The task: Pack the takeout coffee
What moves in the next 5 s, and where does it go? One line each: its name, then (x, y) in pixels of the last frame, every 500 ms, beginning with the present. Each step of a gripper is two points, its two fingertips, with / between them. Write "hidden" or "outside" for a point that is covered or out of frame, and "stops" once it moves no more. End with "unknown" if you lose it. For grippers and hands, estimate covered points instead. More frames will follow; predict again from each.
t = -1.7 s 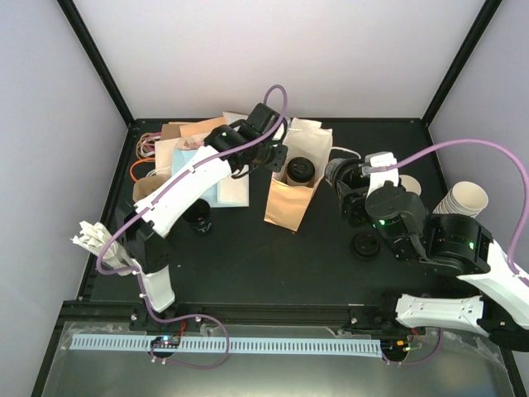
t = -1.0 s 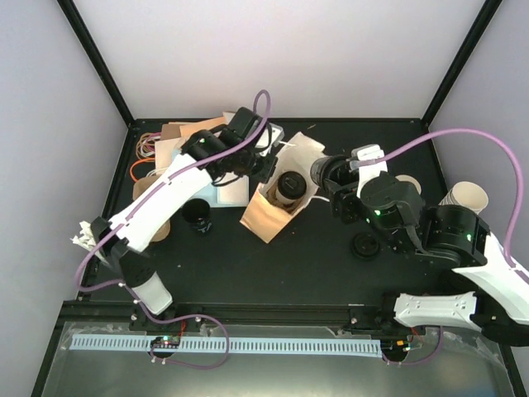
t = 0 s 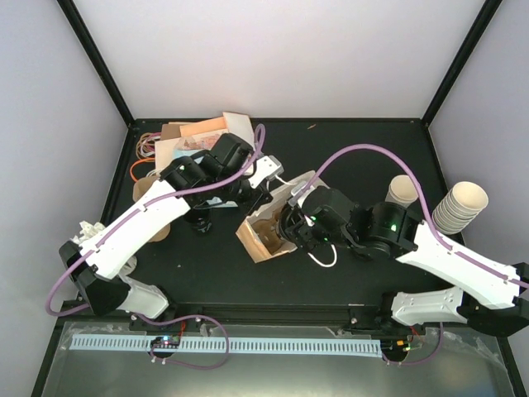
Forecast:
brown paper bag: (283, 218) (287, 222) (291, 225) (292, 226) (291, 231) (293, 237) (293, 243) (293, 249) stops
coffee cup with black lid: hidden hidden hidden hidden (308, 225) (308, 227) (307, 232) (307, 237) (308, 244) stops
black lidded coffee cup: (292, 222) (292, 229) (293, 234) (295, 233) (289, 243) hidden hidden hidden hidden (278, 251) (278, 251)
cardboard cup carrier: (279, 227) (281, 230) (284, 232) (285, 232) (286, 233) (287, 236) hidden hidden hidden hidden hidden
left gripper: (260, 207)/(264, 204) (259, 214)/(263, 212) (259, 220)/(262, 217) (261, 219)/(265, 217) (262, 222)/(265, 219) (263, 229)/(266, 227) (262, 236)/(265, 233) (260, 243)/(264, 240) (260, 235)/(266, 226) (245, 205)/(252, 189) (248, 189)/(250, 176)
right gripper: (288, 237)/(296, 207) (288, 243)/(296, 214) (289, 248)/(297, 220) (288, 246)/(303, 220) (280, 251)/(301, 232) (276, 249)/(298, 233) (273, 251)/(297, 238) (270, 254)/(295, 244) stops

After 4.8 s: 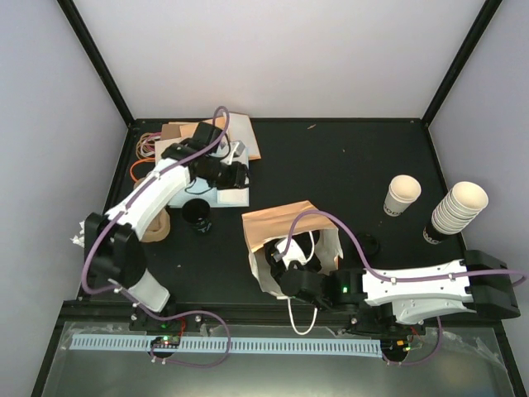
brown paper bag: (291, 248) (290, 250) (289, 252) (288, 253) (288, 256) (281, 262) (275, 264) (259, 267) (260, 269) (271, 269) (286, 265)
coffee cup with black lid: (306, 244) (305, 245) (305, 246) (303, 247) (303, 250) hidden hidden hidden hidden hidden (312, 256)
left gripper: (247, 186)/(249, 171) (248, 196)/(253, 186) (250, 206)/(257, 201) (250, 213)/(260, 212) (253, 215)/(262, 213) (252, 217)/(261, 216) (252, 219)/(261, 217) (253, 220)/(264, 219) (253, 221)/(265, 221) (258, 224)/(271, 222) (262, 231)/(274, 227)
right gripper: (267, 255)/(293, 245) (264, 256)/(290, 246) (262, 257)/(288, 247) (259, 257)/(285, 247) (258, 257)/(285, 248) (252, 257)/(280, 252) (250, 257)/(278, 254) (241, 254)/(268, 257) (241, 255)/(268, 258) (247, 257)/(274, 258) (254, 258)/(281, 255)

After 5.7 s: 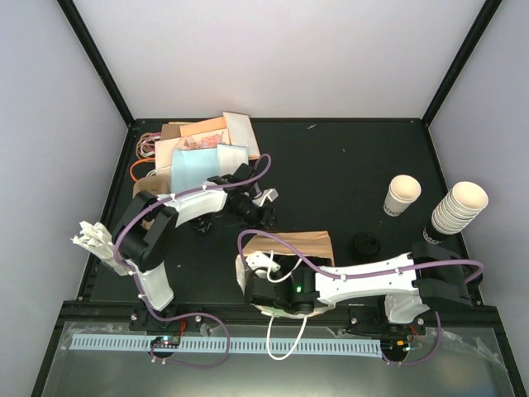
brown paper bag: (286, 272) (290, 272) (292, 272) (293, 272) (295, 271) (296, 270) (297, 268) (303, 254) (312, 232) stops
coffee cup with black lid: (312, 264) (317, 265) (320, 264) (320, 264) hidden hidden hidden hidden hidden (329, 244) hidden
black lidded coffee cup: hidden hidden hidden hidden hidden hidden hidden hidden (295, 210) (284, 185) (240, 239)
left gripper: (265, 232)/(277, 229) (265, 232)/(276, 229) (265, 233)/(276, 229) (264, 233)/(275, 228) (266, 236)/(275, 228) (269, 233)/(279, 225) (274, 229)/(285, 220) (272, 217)/(279, 206) (266, 200)/(268, 185) (257, 190)/(258, 174) (213, 191)/(218, 173)
right gripper: (255, 261)/(282, 260) (258, 258)/(285, 259) (260, 256)/(287, 258) (261, 257)/(288, 259) (263, 257)/(290, 261) (265, 256)/(292, 261) (267, 254)/(295, 260) (273, 243)/(298, 238) (283, 225)/(303, 203) (280, 201)/(296, 170) (230, 252)/(255, 234)

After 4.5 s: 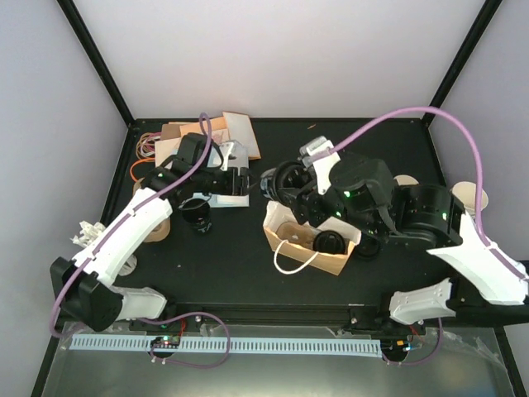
black lidded coffee cup: (283, 183) (237, 243) hidden hidden hidden hidden hidden (260, 271) stops
left gripper: (256, 189)/(257, 174) (211, 192)/(216, 173) (202, 204)/(207, 185) (195, 200)/(199, 180) (189, 196)/(192, 175) (190, 197)/(193, 176) (198, 217)/(199, 196) (221, 252)/(220, 229) (246, 274)/(244, 250) (230, 288)/(225, 270) (243, 289)/(233, 274)
right gripper: (279, 199)/(295, 168) (227, 255)/(252, 238) (247, 280)/(271, 268) (247, 279)/(272, 267) (247, 278)/(272, 265) (245, 280)/(273, 265) (236, 269)/(250, 252) (246, 240)/(236, 223) (302, 215)/(291, 189) (320, 216)/(308, 186) (326, 219)/(315, 188)

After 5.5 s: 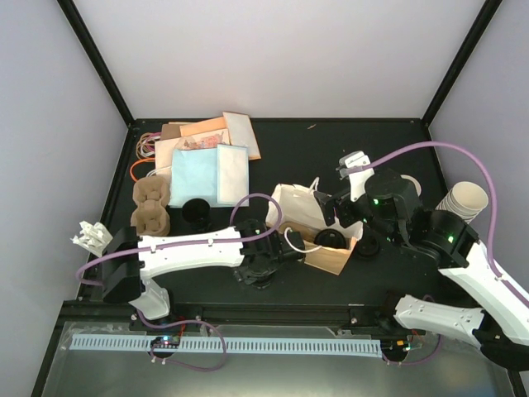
coffee cup with black lid: (330, 243) (330, 243) (330, 243) (328, 246) (329, 245) (330, 243) (330, 243) (330, 243) (330, 243) (328, 245) (321, 250)
black lidded coffee cup: (260, 271) (261, 271) (262, 271) (263, 271) (257, 267) (230, 239) (232, 191) (277, 194) (292, 199) (290, 209) (290, 212)
left gripper: (248, 286)/(236, 272) (252, 284)/(238, 269) (255, 283)/(239, 268) (254, 285)/(240, 270) (246, 283)/(233, 268) (214, 263)/(200, 252) (234, 209)/(214, 198) (270, 215)/(266, 188) (284, 219)/(283, 188) (286, 226)/(285, 195) (287, 229)/(286, 198)
right gripper: (328, 224)/(316, 194) (327, 224)/(314, 194) (326, 224)/(313, 194) (326, 224)/(312, 194) (326, 225)/(311, 194) (329, 228)/(313, 198) (342, 229)/(325, 196) (332, 232)/(317, 207) (335, 230)/(319, 203) (334, 227)/(323, 211) (332, 228)/(323, 215)

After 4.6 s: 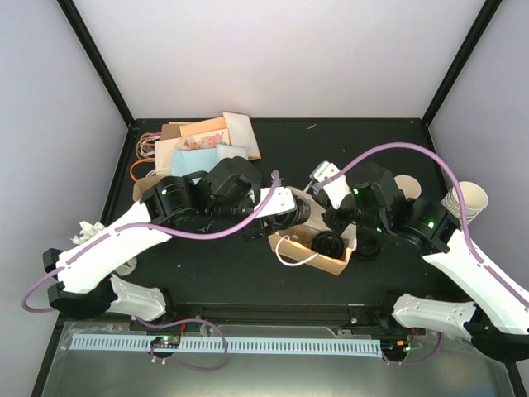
brown paper bag: (313, 231) (310, 233) (306, 236) (303, 238) (303, 238) (308, 239) (315, 240) (308, 246) (303, 241) (302, 245) (302, 251)
coffee cup with black lid: (327, 246) (319, 251) (311, 257) (304, 261) (304, 261) (308, 262) (314, 263) (318, 257) (316, 249) stops
black lidded coffee cup: (289, 212) (290, 212) (290, 213) (290, 212) (291, 205) (292, 203) (293, 203) (286, 199) (277, 220) (273, 233) hidden
cardboard cup carrier: (309, 241) (308, 244) (307, 248) (307, 251) (307, 251) (308, 251) (309, 251) (301, 244) stops
left gripper: (286, 228)/(285, 198) (287, 229)/(286, 199) (288, 230)/(288, 199) (289, 229)/(289, 199) (289, 221)/(289, 190) (289, 220)/(289, 189) (289, 219)/(289, 189) (281, 217)/(281, 185) (271, 237)/(271, 205) (266, 254)/(266, 223) (269, 259)/(269, 229)
right gripper: (332, 227)/(323, 215) (332, 228)/(323, 215) (332, 230)/(323, 216) (332, 234)/(324, 217) (337, 251)/(330, 226) (331, 251)/(323, 236) (329, 247)/(323, 239) (333, 246)/(329, 241) (329, 237)/(325, 233) (327, 237)/(323, 233) (328, 243)/(324, 240)

